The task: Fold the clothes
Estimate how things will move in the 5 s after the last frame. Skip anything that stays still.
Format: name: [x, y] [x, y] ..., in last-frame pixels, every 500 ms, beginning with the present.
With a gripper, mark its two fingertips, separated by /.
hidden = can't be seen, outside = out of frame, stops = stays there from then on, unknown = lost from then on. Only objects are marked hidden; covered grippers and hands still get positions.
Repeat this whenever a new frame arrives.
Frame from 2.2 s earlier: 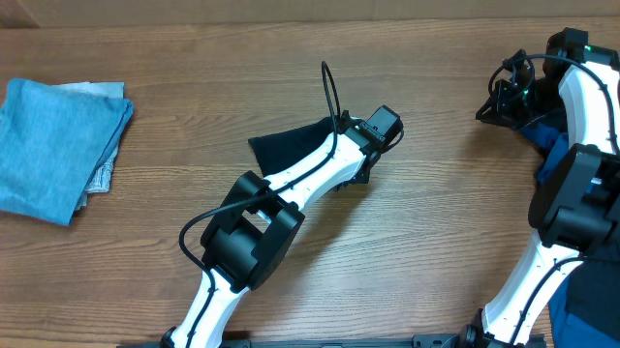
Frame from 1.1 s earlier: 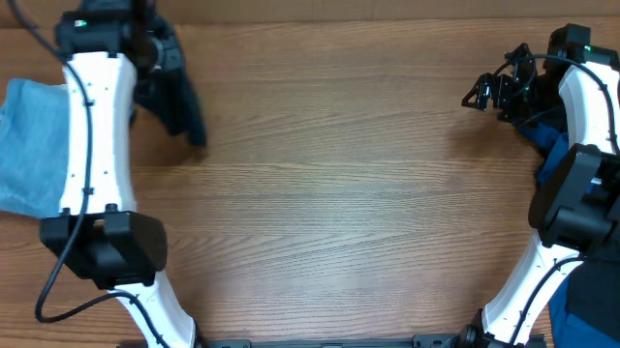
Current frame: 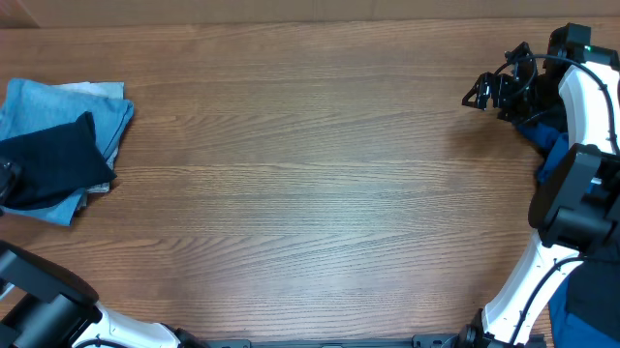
folded dark navy garment: [50, 164] [48, 165] [47, 167] [46, 168] [46, 170] [45, 172] stops
robot's left gripper: outside/[18, 176] outside [25, 197]/[25, 197] [1, 213]/[2, 212] outside [51, 156]/[91, 144] [62, 148]/[108, 138] [72, 159]/[111, 147] [60, 161]/[95, 146] [60, 158]/[80, 150] [64, 162]/[69, 160]

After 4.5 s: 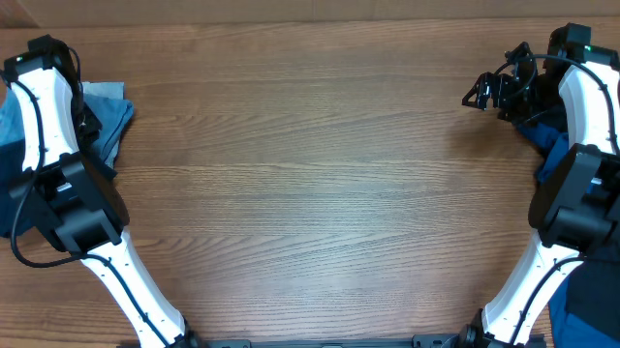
folded dark navy garment: [45, 174] [43, 175] [40, 176] [40, 172] [43, 161] [46, 150] [48, 143] [46, 147] [45, 155] stops
robot's left gripper: [60, 158]/[80, 150] [64, 162]/[69, 160] [46, 137]/[46, 137] [36, 176]/[79, 159] [47, 156]/[50, 155] [28, 140]/[55, 117] [23, 149]/[23, 149] [11, 210]/[11, 210] [51, 97]/[51, 96] [96, 112]/[100, 109] [204, 40]/[244, 21]

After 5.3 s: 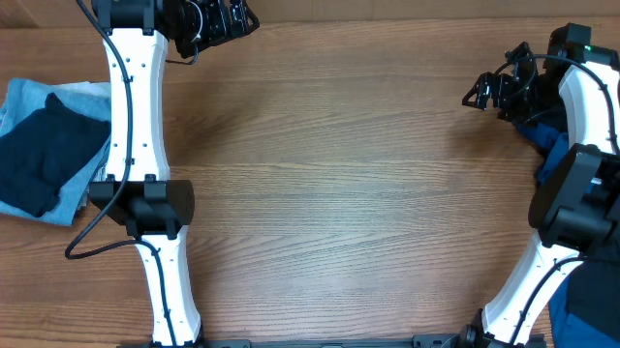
robot's left gripper: [214, 41]/[254, 22] [214, 41]/[255, 22] [214, 41]/[255, 23] [214, 41]/[255, 23] [215, 41]/[255, 23] [215, 41]/[255, 23] [215, 41]/[255, 23] [83, 86]/[159, 71] [123, 179]/[188, 167] [174, 179]/[221, 173] [171, 203]/[216, 194]
robot's right gripper: [466, 106]/[502, 116] [462, 103]/[498, 112] [445, 169]/[522, 108] [414, 247]/[467, 206] [424, 197]/[479, 179] [432, 200]/[484, 190] stops

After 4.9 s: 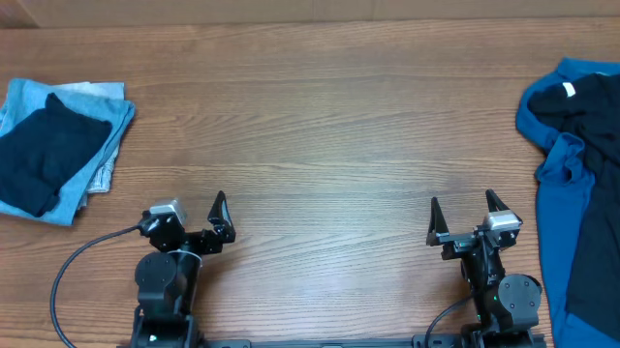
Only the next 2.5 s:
robot's left gripper: [173, 201]/[218, 193] [165, 210]/[210, 200] [164, 204]/[216, 203] stops

